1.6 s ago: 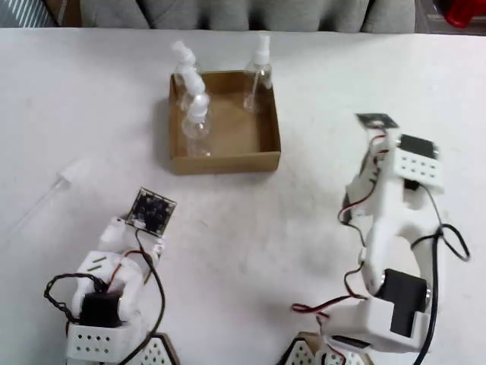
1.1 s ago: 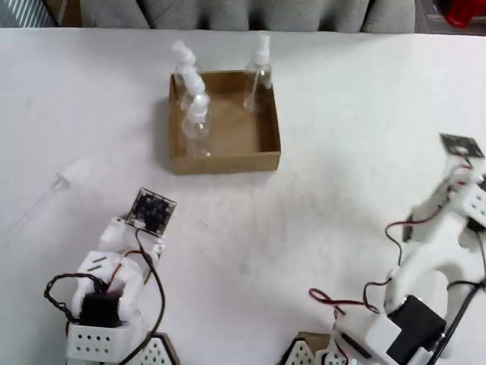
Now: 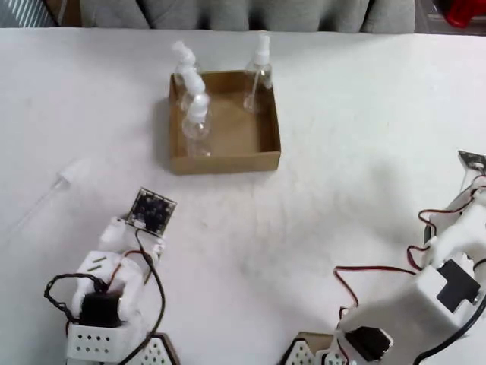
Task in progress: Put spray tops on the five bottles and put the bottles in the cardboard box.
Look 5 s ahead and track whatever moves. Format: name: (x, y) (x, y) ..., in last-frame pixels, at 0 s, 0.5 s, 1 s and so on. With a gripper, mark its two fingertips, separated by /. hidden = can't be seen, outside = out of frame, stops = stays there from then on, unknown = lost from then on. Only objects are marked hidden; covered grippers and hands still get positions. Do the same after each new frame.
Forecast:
right gripper: (434, 232)/(454, 248) (437, 236)/(456, 252) (439, 240)/(459, 256) (439, 248)/(459, 264) (443, 248)/(463, 265) (444, 240)/(464, 254) (424, 235)/(446, 243) (399, 244)/(422, 250) (399, 245)/(422, 251) (407, 249)/(429, 254) (406, 251)/(429, 257)

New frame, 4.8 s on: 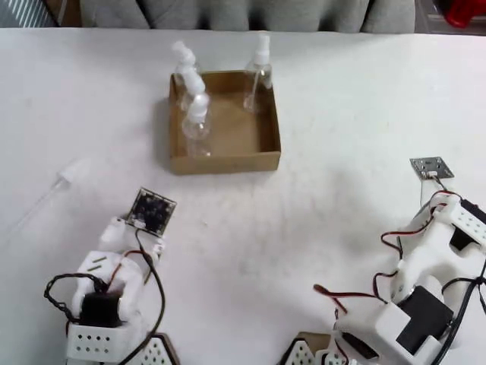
right gripper: (404, 251)/(427, 256) (408, 252)/(431, 257) (413, 253)/(436, 258) (412, 252)/(436, 256) (408, 248)/(433, 252) (404, 243)/(431, 246) (405, 238)/(431, 243) (402, 241)/(429, 245) (404, 237)/(430, 242) (392, 236)/(419, 243) (368, 242)/(396, 250)

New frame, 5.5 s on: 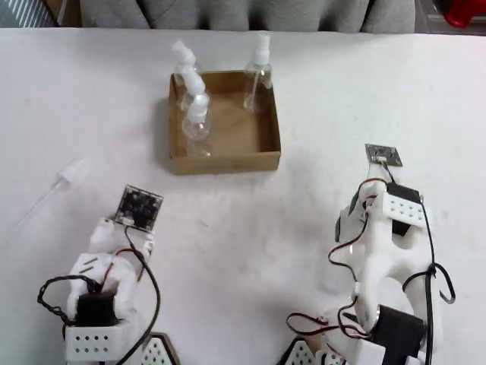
clear plastic bottle: (346, 265) (346, 265) (346, 265) (346, 265) (346, 265) (346, 265) (346, 265) (346, 265) (346, 265) (360, 255) (369, 203)
white spray top with tube: (55, 190) hidden hidden hidden hidden hidden hidden hidden hidden hidden (129, 123)
left gripper: (137, 232)/(143, 233) (101, 203)/(109, 205) (72, 178)/(85, 184) (61, 165)/(82, 177) (61, 166)/(83, 179) (63, 162)/(84, 175) (66, 152)/(85, 163) (70, 141)/(85, 151) (110, 127)/(124, 134) (145, 127)/(161, 132) (128, 129)/(148, 132)
right gripper: (344, 247)/(373, 256) (344, 247)/(373, 256) (343, 248)/(372, 257) (342, 249)/(371, 258) (342, 249)/(371, 258) (342, 249)/(371, 258) (342, 249)/(371, 258) (342, 249)/(371, 258) (342, 249)/(371, 258) (352, 238)/(383, 246) (352, 189)/(388, 193)

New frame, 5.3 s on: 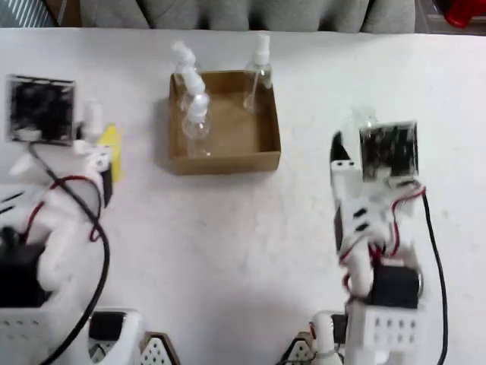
clear plastic bottle: (360, 140) (309, 130) (241, 176) (204, 203) (194, 212) (192, 214) (193, 214) (198, 210) (204, 206) (206, 206) (208, 205)
white spray top with tube: (91, 131) (19, 123) hidden (90, 38) (121, 66) (137, 104) (134, 131) (152, 146) (185, 157) (196, 169) (199, 176)
left gripper: (88, 123)/(113, 124) (8, 119)/(37, 106) (2, 63)/(11, 50) (28, 20)/(49, 11) (85, 39)/(122, 31) (107, 82)/(142, 71) (104, 113)/(137, 102) (125, 126)/(156, 118) (170, 142)/(199, 140) (184, 156)/(211, 155) (188, 166)/(215, 167)
right gripper: (338, 132)/(377, 131) (285, 122)/(330, 115) (218, 180)/(254, 157) (181, 213)/(211, 182) (172, 223)/(200, 191) (170, 226)/(198, 193) (171, 225)/(199, 193) (175, 221)/(204, 189) (181, 219)/(210, 185) (184, 218)/(212, 185) (185, 217)/(214, 183)

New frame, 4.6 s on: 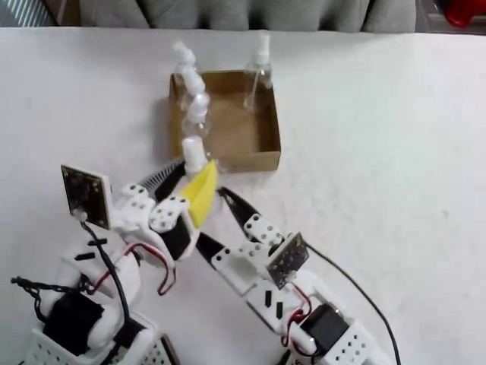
clear plastic bottle: (207, 206) (208, 205) (207, 206) (209, 205) (226, 193) (246, 183) (259, 175) (249, 180) (241, 182) (240, 180) (261, 170)
white spray top with tube: (198, 172) (200, 177) (198, 184) (202, 185) (225, 169) (251, 156) (268, 148) (257, 153) (252, 159) (255, 164) (277, 159)
left gripper: (187, 160)/(214, 159) (188, 168)/(215, 169) (187, 173)/(214, 176) (186, 176)/(216, 183) (185, 176)/(228, 192) (181, 193)/(224, 213) (231, 225)/(261, 253) (240, 229)/(258, 248) (238, 221)/(245, 231) (229, 207)/(233, 213) (183, 195)/(187, 198)
right gripper: (184, 218)/(213, 185) (185, 217)/(214, 182) (184, 218)/(213, 183) (186, 214)/(216, 182) (204, 193)/(237, 171) (226, 176)/(264, 161) (242, 165)/(281, 154) (231, 171)/(270, 157) (225, 175)/(265, 162) (227, 176)/(270, 167) (250, 165)/(294, 162)

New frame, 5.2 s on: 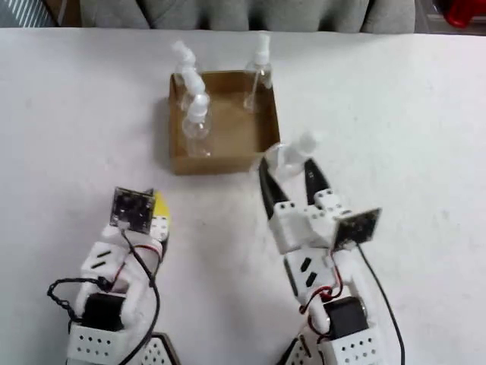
clear plastic bottle: (274, 163) (278, 143) (273, 121) (269, 107) (269, 100) (270, 93) (268, 97) (265, 105) (263, 112) (263, 117) (263, 120)
white spray top with tube: (291, 155) (297, 133) (287, 106) (279, 88) (278, 80) (277, 71) (274, 76) (270, 84) (268, 91) (267, 97) (267, 100)
left gripper: (152, 189)/(157, 191) (150, 205)/(156, 206) (155, 219)/(161, 221) (157, 228)/(163, 230) (155, 232)/(161, 234) (154, 236)/(160, 239) stops
right gripper: (264, 157)/(309, 157) (266, 136)/(315, 134) (258, 114)/(303, 108) (252, 99)/(292, 93) (253, 90)/(290, 86) (253, 81)/(287, 78) (251, 86)/(285, 82) (249, 94)/(281, 89) (247, 101)/(279, 96) (246, 107)/(278, 102) (246, 111)/(278, 106)

